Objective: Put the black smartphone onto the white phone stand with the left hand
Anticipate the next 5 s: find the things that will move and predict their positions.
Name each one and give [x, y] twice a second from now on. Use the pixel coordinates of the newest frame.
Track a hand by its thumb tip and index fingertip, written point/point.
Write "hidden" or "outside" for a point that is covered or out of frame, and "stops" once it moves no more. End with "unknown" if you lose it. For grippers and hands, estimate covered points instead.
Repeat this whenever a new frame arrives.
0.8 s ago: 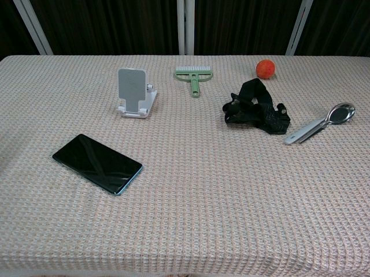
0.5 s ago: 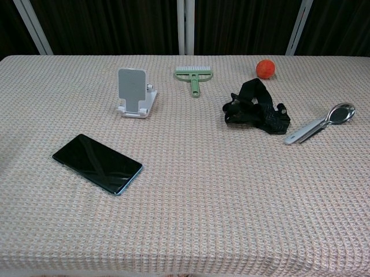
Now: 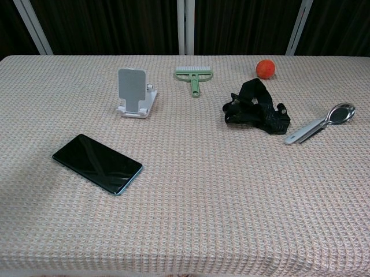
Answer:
black smartphone: [98, 164] [98, 164] [98, 164] [98, 164] [100, 163] [101, 162] [101, 162] [102, 159] [100, 158] [93, 145] [72, 67]
left robot hand: outside [37, 156]/[104, 104] [58, 173]/[120, 131] [73, 176]/[121, 137] [76, 173]/[120, 141] [77, 170]/[117, 144] [76, 171]/[110, 144] [77, 169]/[108, 139] [74, 168]/[106, 136] [66, 152]/[101, 122] [38, 65]/[85, 45]

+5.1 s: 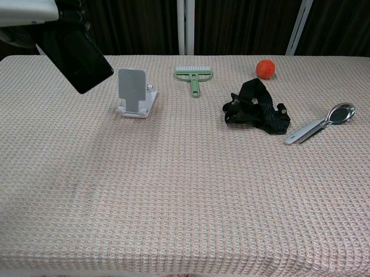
black smartphone: [68, 50] [106, 52] [136, 50] [146, 60] [130, 66] [131, 73] [130, 75] [127, 75] [127, 74] stops
left robot hand: [32, 45]/[81, 28] [79, 37]/[130, 23] [114, 28]/[170, 16] [125, 39]/[177, 28] [110, 46]/[159, 38] [110, 54]/[158, 44] [109, 56]/[156, 46] [107, 56]/[153, 46] [105, 56]/[152, 45] [94, 56]/[150, 31] [80, 55]/[145, 13]

